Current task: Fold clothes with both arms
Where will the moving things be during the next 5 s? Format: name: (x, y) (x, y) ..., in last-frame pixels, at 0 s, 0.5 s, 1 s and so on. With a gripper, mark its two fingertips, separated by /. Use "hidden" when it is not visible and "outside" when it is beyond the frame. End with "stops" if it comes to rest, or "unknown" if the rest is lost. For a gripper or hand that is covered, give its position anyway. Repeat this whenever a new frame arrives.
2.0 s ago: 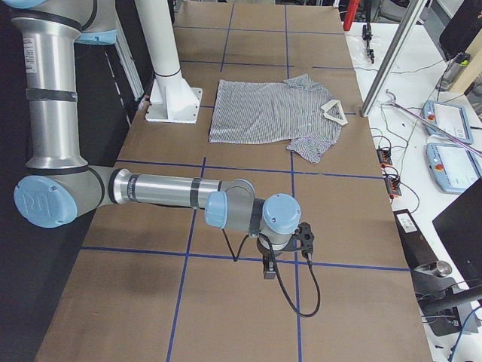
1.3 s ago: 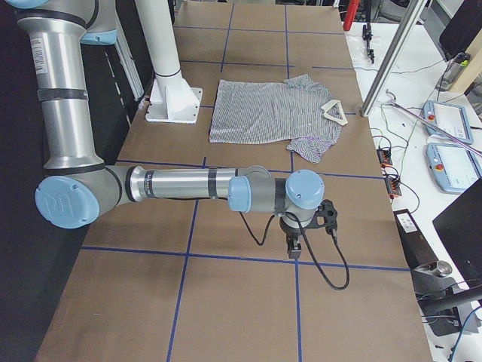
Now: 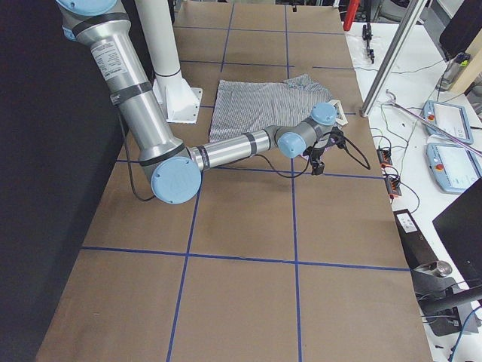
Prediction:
robot's left gripper: (302, 7)/(294, 13) (305, 14)/(300, 21) (305, 17)/(301, 25) (306, 17)/(301, 25) (306, 17)/(301, 25) (306, 17)/(301, 25) (306, 17)/(301, 25) (305, 17)/(300, 25) (305, 17)/(300, 25) (305, 17)/(300, 25) (305, 21)/(302, 28)
robot's right gripper: (305, 157)/(313, 174) (312, 149)/(318, 165) (317, 150)/(322, 165) (314, 153)/(319, 167) (314, 155)/(318, 168) (315, 159)/(317, 164) (316, 152)/(316, 152) (311, 132)/(311, 132) (314, 119)/(314, 119) (315, 121)/(315, 122) (310, 112)/(313, 121)

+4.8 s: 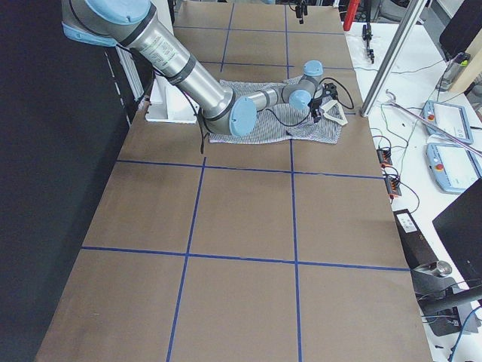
robot's left gripper: (305, 17)/(301, 25) (303, 32)/(302, 39) (301, 60)/(303, 68) (302, 69)/(305, 78) (302, 71)/(304, 80) (303, 73)/(305, 80) (305, 77)/(305, 79) (307, 76)/(307, 76) (307, 75)/(307, 75) (311, 92)/(312, 92) (314, 90)/(317, 94)
robot's right gripper: (314, 118)/(315, 122) (304, 107)/(306, 120) (302, 111)/(303, 125) (302, 118)/(304, 134) stops

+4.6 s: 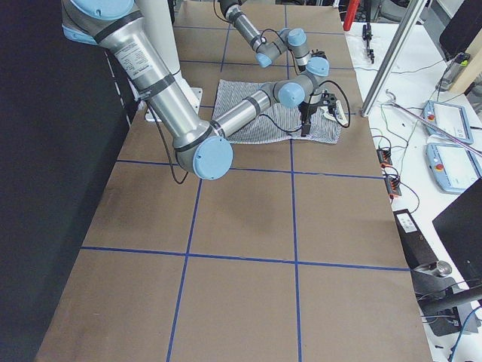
robot's left gripper: (313, 93)/(313, 93) (313, 87)/(316, 93) (297, 74)/(300, 82) (276, 60)/(276, 67) (270, 59)/(270, 67) (270, 59)/(269, 66) (270, 59)/(269, 66) (269, 58)/(269, 66) (269, 59)/(268, 66) (266, 60)/(266, 68) (236, 72)/(239, 80)
robot's right gripper: (302, 121)/(303, 136) (301, 121)/(302, 136) (286, 121)/(285, 136) (249, 127)/(245, 142) (225, 130)/(220, 144) (217, 133)/(212, 147) (215, 138)/(213, 146) (215, 139)/(213, 146) (214, 140)/(214, 141) (214, 140)/(214, 140) (214, 135)/(214, 135)

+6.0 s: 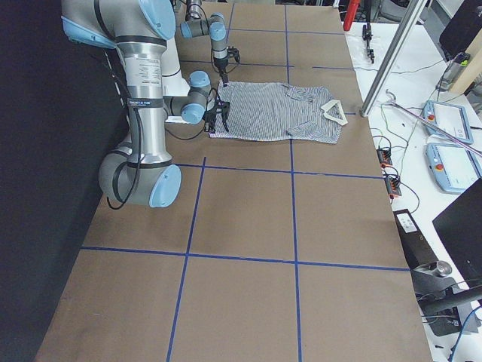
striped polo shirt: (276, 112) (276, 112) (276, 112) (274, 112) (264, 110) (255, 109) (252, 109) (259, 110) (265, 109) (271, 109) (276, 109)
robot's left gripper: (221, 77)/(225, 87) (220, 79)/(223, 88) (221, 83)/(222, 86) (221, 84)/(221, 84) (220, 77)/(220, 77) (202, 69)/(202, 69) (194, 61)/(195, 61) (214, 59)/(214, 60) (236, 60)/(236, 60) (262, 61)/(262, 61) (280, 66)/(280, 66)
robot's right gripper: (214, 133)/(214, 133) (214, 132)/(214, 132) (214, 132)/(214, 132) (214, 132)/(214, 132) (211, 129)/(211, 129) (197, 122)/(197, 122) (193, 118)/(193, 118) (221, 115)/(221, 116) (252, 118)/(252, 118) (275, 118)/(275, 118) (292, 125)/(292, 125)

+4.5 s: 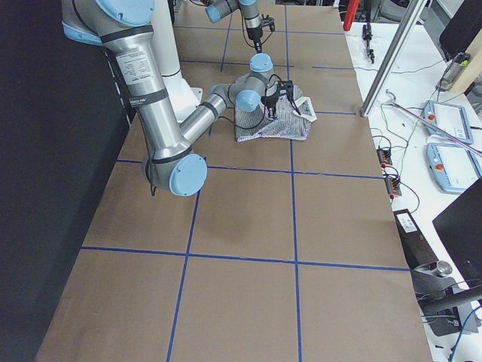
robot's left gripper: (261, 61)/(261, 61) (280, 66)/(280, 66) (284, 70)/(284, 70) (287, 68)/(288, 68) (289, 70)/(289, 70) (293, 70)/(293, 70) (294, 70)/(294, 71) (295, 71)/(295, 71) (293, 68)/(295, 73) (292, 64)/(295, 72) (291, 62)/(294, 69)
robot's right gripper: (275, 117)/(275, 118) (292, 125)/(292, 125) (298, 132)/(298, 132) (304, 128)/(304, 128) (308, 131)/(308, 131) (309, 131)/(309, 131) (310, 132)/(310, 133) (310, 130)/(310, 131) (308, 125)/(307, 137) (292, 119)/(290, 135) (268, 121)/(265, 135)

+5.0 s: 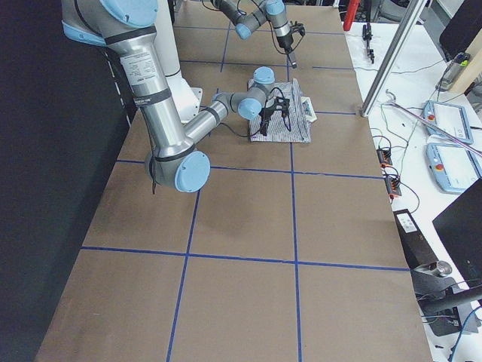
striped polo shirt: (280, 112) (280, 112) (280, 112) (280, 112) (280, 112) (275, 115) (263, 121) (249, 127) (236, 133) (230, 136) (230, 136)
robot's left gripper: (291, 62)/(294, 69) (290, 62)/(294, 69) (290, 62)/(293, 69) (290, 61)/(293, 68) (290, 61)/(293, 68) (290, 61)/(293, 68) (289, 62)/(293, 69) (287, 64)/(290, 71) (282, 69)/(284, 76) (255, 83)/(259, 91) (231, 88)/(236, 96)
robot's right gripper: (267, 121)/(263, 136) (257, 127)/(254, 141) (255, 129)/(252, 142) (254, 131)/(251, 143) (251, 137)/(251, 140) (249, 138)/(249, 139) (224, 145)/(224, 146) (192, 148)/(192, 148) (186, 136)/(182, 143) (217, 115)/(209, 130) (233, 108)/(225, 124)

